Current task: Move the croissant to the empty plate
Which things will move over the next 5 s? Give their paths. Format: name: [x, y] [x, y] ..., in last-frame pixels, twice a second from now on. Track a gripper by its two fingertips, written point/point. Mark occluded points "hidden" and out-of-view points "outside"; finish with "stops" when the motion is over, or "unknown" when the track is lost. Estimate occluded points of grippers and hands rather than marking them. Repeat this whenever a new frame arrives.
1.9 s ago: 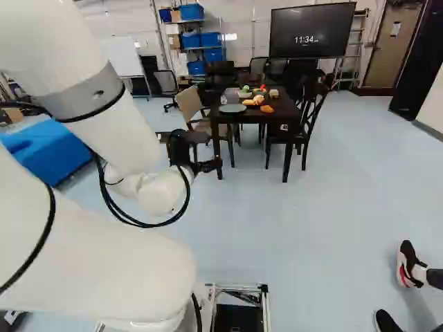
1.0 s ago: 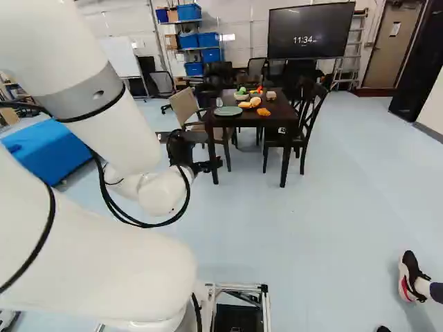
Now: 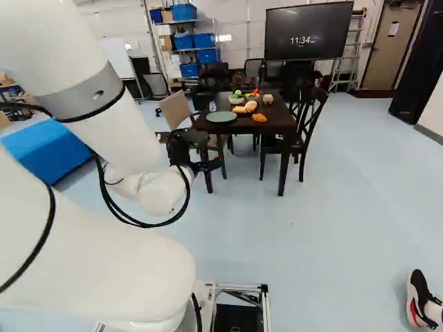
golden-brown croissant: [259, 118] [257, 121] [255, 124] [252, 127] [249, 131] [246, 136] [243, 140] [239, 145] [235, 151] [231, 158] [231, 158]

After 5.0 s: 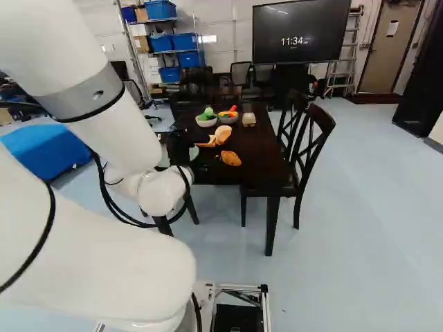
black gripper with orange fingertips: [182, 159]/[218, 157] [184, 153]/[219, 151] [190, 141]/[224, 139] [193, 139]/[226, 137] [197, 139]/[229, 138] [201, 146]/[234, 143] [205, 152]/[238, 148] [210, 155]/[242, 148] [214, 157]/[245, 147] stops

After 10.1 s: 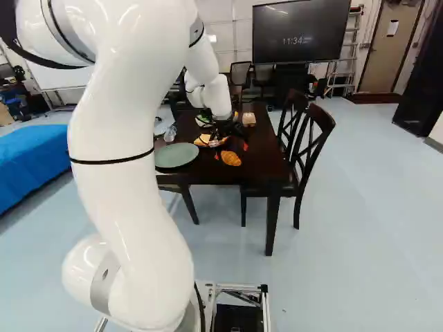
golden-brown croissant: [231, 158] [231, 158] [231, 158] [233, 158] [233, 158] [233, 154] [233, 147] [225, 140] [214, 136] [203, 136] [192, 136]
black gripper with orange fingertips: [217, 159]/[246, 149] [218, 159]/[245, 149] [222, 159]/[242, 152] [225, 159]/[239, 154] [226, 159]/[239, 153] [225, 154]/[239, 149] [225, 147]/[238, 142] [217, 141]/[230, 135] [204, 136]/[219, 129] [194, 136]/[208, 130] [183, 136]/[197, 130]

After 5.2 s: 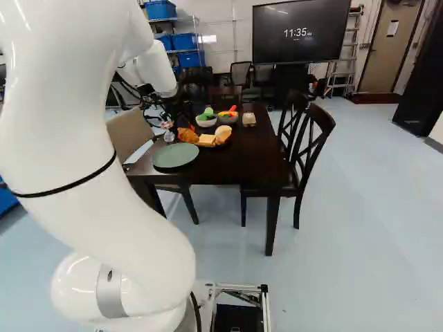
golden-brown croissant: [188, 136] [181, 136] [178, 136] [178, 139] [178, 144] [179, 149] [179, 153] stops
black gripper with orange fingertips: [179, 136]/[193, 130] [172, 137]/[186, 129] [169, 137]/[183, 130] [169, 140]/[183, 133] [170, 145]/[183, 138] [170, 150]/[184, 143] [169, 153]/[185, 144] [165, 154]/[189, 140] [163, 149]/[188, 135] [165, 145]/[191, 130] [170, 145]/[198, 129]

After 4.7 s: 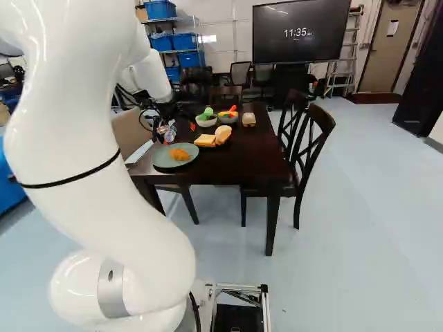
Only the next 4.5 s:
black gripper with orange fingertips: [166, 144]/[193, 129] [173, 146]/[201, 130] [179, 148]/[210, 131] [186, 151]/[219, 135] [192, 154]/[228, 138] [192, 154]/[228, 139] [192, 155]/[227, 142] [191, 155]/[225, 143] [188, 152]/[223, 143] [185, 150]/[220, 143]

